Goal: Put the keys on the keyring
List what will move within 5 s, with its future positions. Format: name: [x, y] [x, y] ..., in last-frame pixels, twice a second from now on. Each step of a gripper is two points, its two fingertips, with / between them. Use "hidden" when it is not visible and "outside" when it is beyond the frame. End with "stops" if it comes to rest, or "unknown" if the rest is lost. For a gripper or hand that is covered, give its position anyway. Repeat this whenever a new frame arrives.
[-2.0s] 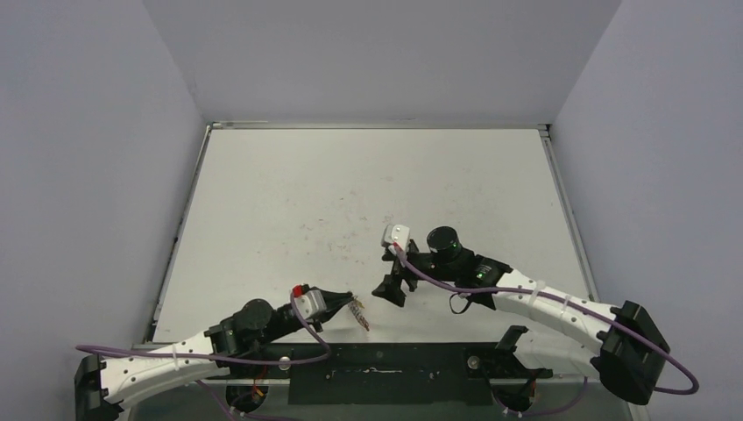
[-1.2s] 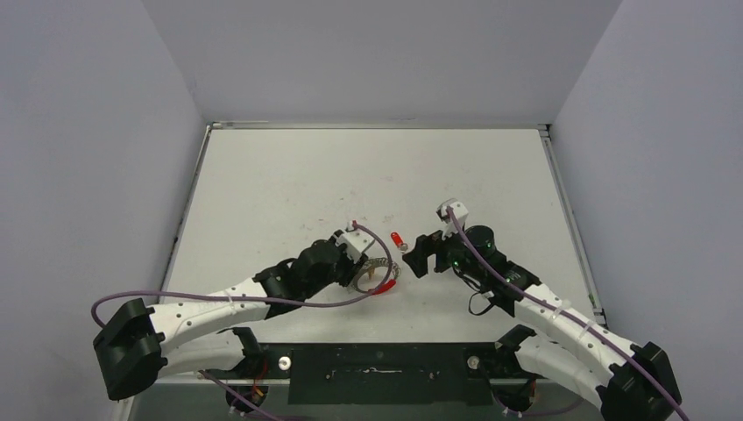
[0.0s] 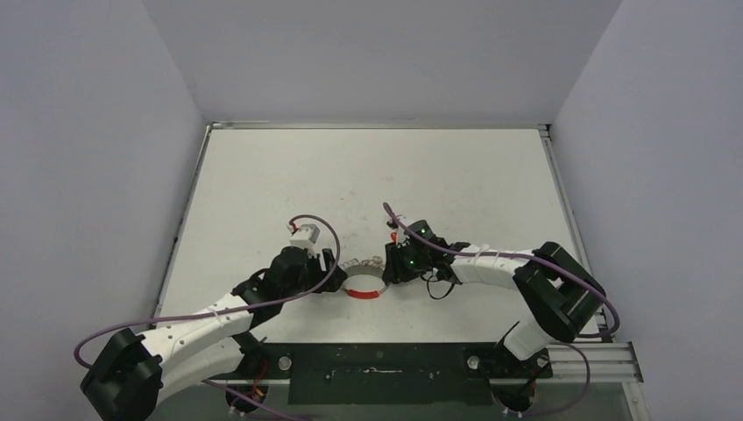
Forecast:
large metal keyring with red grip: [365, 278] [338, 318] [341, 317] [346, 314] [350, 310] [353, 307] [356, 307] [360, 304] stops
robot's left gripper: [328, 273]/[346, 274] [318, 281]/[332, 279] [320, 298]/[330, 296] [337, 296]/[342, 295] [363, 272]/[373, 273] [333, 286]/[343, 285] [321, 309]/[328, 306] [340, 299]/[342, 298] [336, 294]/[342, 294] [330, 306]/[334, 306] [338, 302]/[342, 301]
robot's right gripper: [383, 278]/[387, 277] [356, 282]/[370, 275] [360, 288]/[370, 284] [361, 289]/[370, 286] [380, 277]/[395, 272] [378, 288]/[391, 282] [368, 283]/[379, 278] [376, 285]/[385, 282] [380, 280]/[391, 271] [376, 285]/[387, 276] [369, 293]/[376, 287]

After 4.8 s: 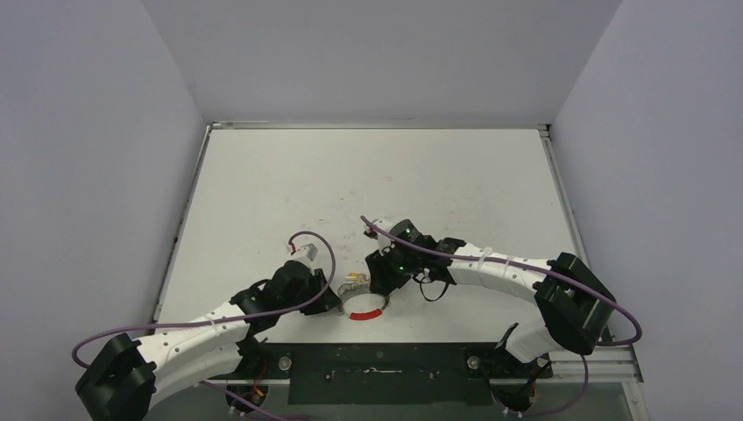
large metal keyring with red grip: [363, 300] [362, 300] [362, 298] [361, 289] [359, 283] stops
key with yellow tag: [355, 278] [355, 278] [355, 277] [350, 270] [346, 266] stops
robot's left gripper: [336, 302]/[341, 302] [335, 304]/[339, 304] [337, 297]/[341, 296] [339, 297]/[341, 297] [343, 300]/[346, 300] [333, 289]/[337, 289] [329, 292]/[334, 292] stops
robot's right gripper: [371, 290]/[380, 282] [361, 299]/[367, 295] [385, 316]/[390, 314] [379, 299]/[382, 299] [374, 279]/[382, 277] [354, 308]/[363, 307] [345, 305]/[354, 306] [354, 289]/[363, 276] [367, 327]/[363, 316] [355, 319]/[351, 310] [349, 306]/[347, 303]

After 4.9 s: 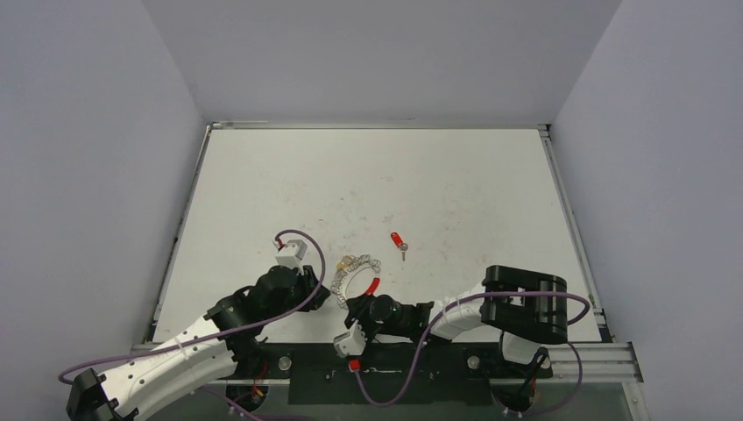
large metal keyring with red grip: [356, 281] [359, 279] [359, 279] [359, 279] [359, 279] [359, 279] [359, 278] [359, 277] [359, 280] [353, 300] [360, 297]
key with yellow tag: [345, 264] [345, 264] [345, 264] [345, 264] [345, 264] [345, 264] [345, 264] [345, 264] [344, 269] [355, 293] [356, 292]
robot's left gripper: [324, 291]/[329, 292] [324, 291]/[329, 292] [324, 291]/[329, 291] [325, 292]/[330, 292] [326, 291]/[331, 291] [326, 291]/[331, 292] [326, 291]/[331, 292] [326, 290]/[331, 291] [334, 277]/[338, 280] [341, 273]/[346, 280] [351, 275]/[354, 280]
robot's right gripper: [348, 307]/[347, 303] [349, 302]/[349, 302] [353, 293]/[353, 293] [349, 307]/[348, 305] [349, 305]/[348, 302] [346, 305]/[345, 302] [340, 304]/[340, 304] [345, 293]/[345, 293] [353, 283]/[353, 283] stops

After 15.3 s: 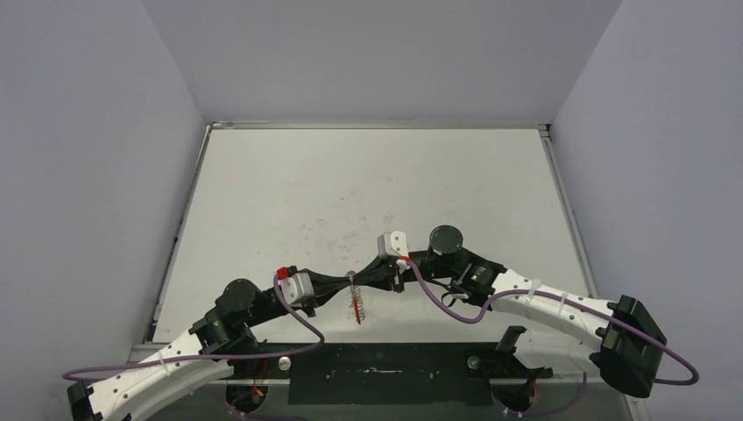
robot's right gripper: [352, 282]/[352, 282] [352, 283]/[352, 283] [352, 283]/[352, 283] [352, 283]/[352, 283] [353, 283]/[353, 283] [353, 282]/[353, 282] [357, 295]/[358, 254] [381, 237]/[402, 218] [395, 237]/[413, 238] [392, 246]/[404, 246] [397, 246]/[401, 246]

